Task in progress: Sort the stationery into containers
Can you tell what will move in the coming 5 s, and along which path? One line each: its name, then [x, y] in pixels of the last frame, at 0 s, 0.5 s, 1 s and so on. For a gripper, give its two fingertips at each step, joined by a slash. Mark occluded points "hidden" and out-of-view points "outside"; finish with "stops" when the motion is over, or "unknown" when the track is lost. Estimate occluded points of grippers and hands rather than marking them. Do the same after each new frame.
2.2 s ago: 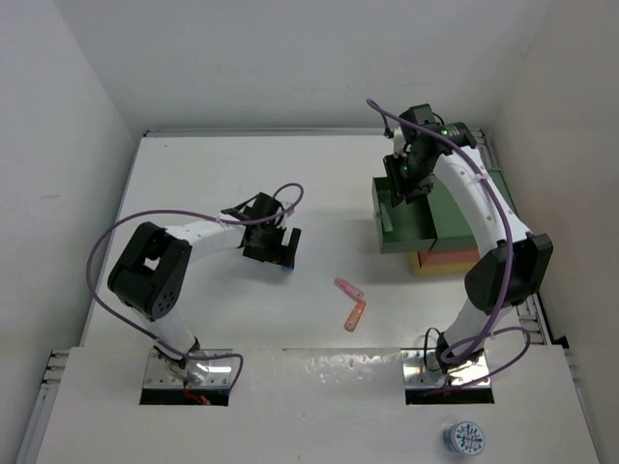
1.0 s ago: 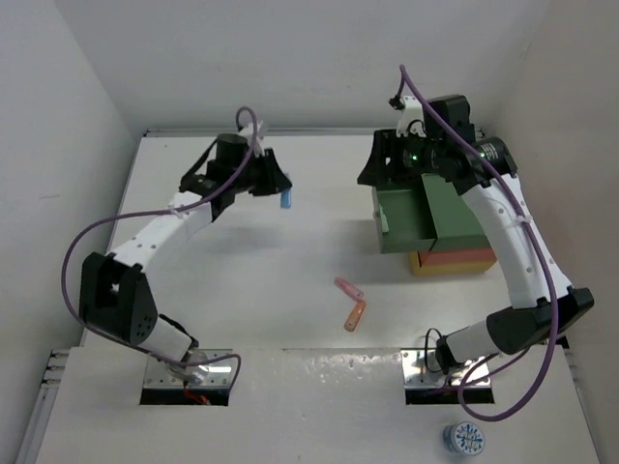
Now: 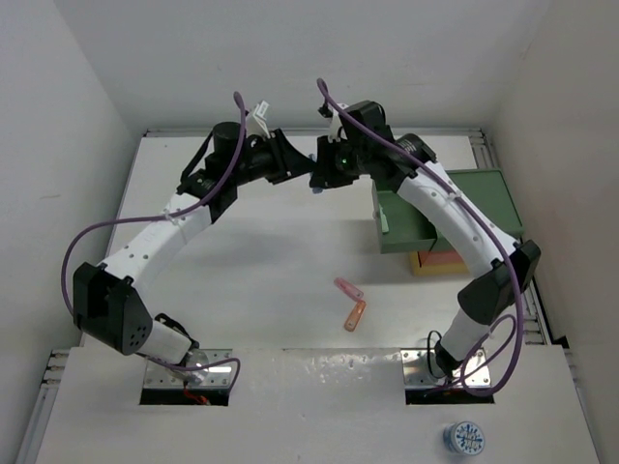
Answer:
blue highlighter: [315, 173] [384, 167] [394, 193] [393, 218] stops
pink highlighter: [349, 288] [349, 288] [349, 288] [349, 288] [349, 288] [349, 288] [349, 290] [341, 286] [330, 272] [328, 258] [336, 246]
left gripper: [316, 164]/[310, 170] [309, 194]/[296, 199] [319, 219]/[321, 245] [338, 249]/[331, 275] [350, 269]/[339, 289] [352, 275]/[341, 295] [350, 282]/[342, 297] [341, 279]/[334, 289] [330, 264]/[323, 275] [325, 250]/[320, 262] [331, 233]/[324, 252]
right gripper: [310, 185]/[320, 187] [379, 179]/[388, 183] [394, 201]/[404, 201] [394, 208]/[408, 204] [391, 195]/[405, 194] [391, 191]/[406, 191] [391, 189]/[406, 189] [383, 200]/[398, 198] [364, 224]/[378, 219] [343, 246]/[356, 239] [334, 251]/[340, 245]

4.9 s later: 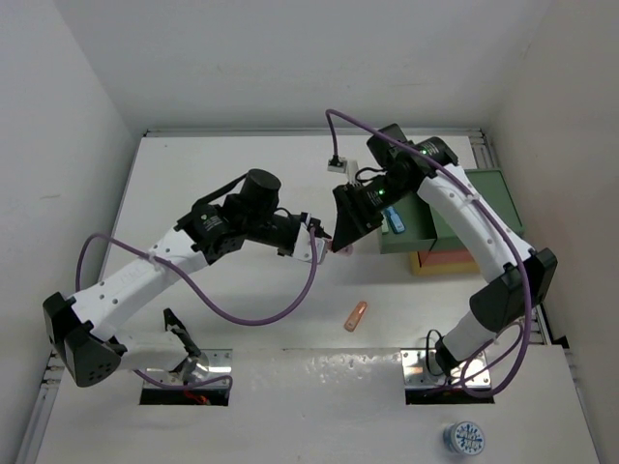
pink highlighter: [336, 246] [345, 241] [392, 217] [411, 213] [411, 219] stops
orange highlighter: [355, 316] [355, 316] [355, 316] [355, 316] [355, 316] [355, 316] [355, 316] [355, 316] [335, 302] [316, 264] [309, 206]
left gripper: [331, 237]/[325, 249] [328, 221]/[322, 260] [314, 222]/[323, 261] [323, 255]/[328, 276] [341, 279]/[343, 297] [362, 304]/[349, 324] [378, 306]/[353, 327] [366, 315]/[354, 325] [342, 299]/[332, 309] [321, 261]/[312, 272] [313, 204]/[308, 214]
right gripper: [334, 251]/[340, 245] [344, 246]/[350, 240] [390, 223]/[398, 217] [403, 217]/[415, 215] [404, 205]/[419, 204] [413, 201]/[429, 201] [415, 204]/[431, 204] [417, 201]/[433, 201] [409, 195]/[424, 198] [395, 177]/[409, 186] [342, 152]/[363, 161]

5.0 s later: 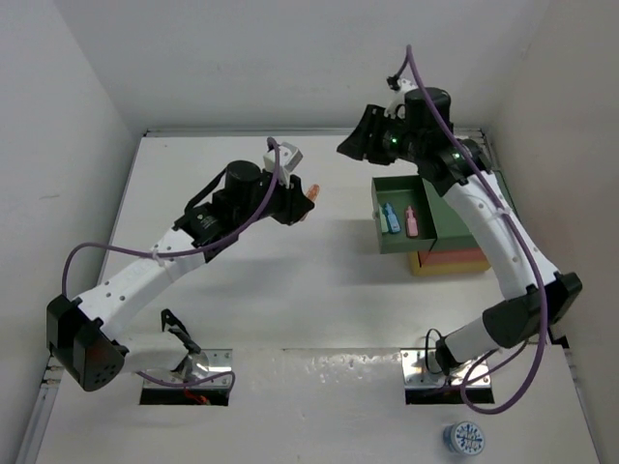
blue highlighter: [392, 218] [392, 218] [392, 218] [392, 218] [392, 218] [392, 218] [392, 218] [392, 218] [392, 218] [407, 219] hidden
pink highlighter: [411, 221] [411, 221] [411, 221] [411, 221] [411, 221] [411, 221] [411, 221] [411, 221] [411, 221] [427, 222] hidden
orange highlighter: [309, 202] [310, 192] [317, 186] [351, 179] [399, 185] [401, 197] [392, 195] [392, 198] [392, 198] [406, 198] hidden
pale green highlighter: [383, 219] [383, 219] [383, 219] [383, 219] [383, 219] [383, 219] [383, 219] [383, 219] [383, 219] [399, 219] hidden
green drawer: [407, 215] [407, 215] [407, 215] [407, 215] [407, 215] [407, 215] [407, 215] [407, 215] [407, 215] [424, 214] [444, 213]
left gripper: [312, 200]/[308, 210] [315, 191]/[309, 199] [315, 183]/[312, 195] [305, 167]/[321, 195] [303, 169]/[320, 202] [310, 168]/[329, 203] [324, 166]/[341, 201] [342, 167]/[358, 203] [358, 173]/[372, 210] [377, 173]/[393, 209] [393, 177]/[410, 213]
right gripper: [338, 150]/[359, 160] [311, 169]/[332, 175] [312, 178]/[323, 181] [346, 172]/[357, 175] [392, 178]/[403, 178] [401, 185]/[414, 183] [416, 183]/[428, 181] [442, 198]/[449, 197] [435, 207]/[441, 205] stops

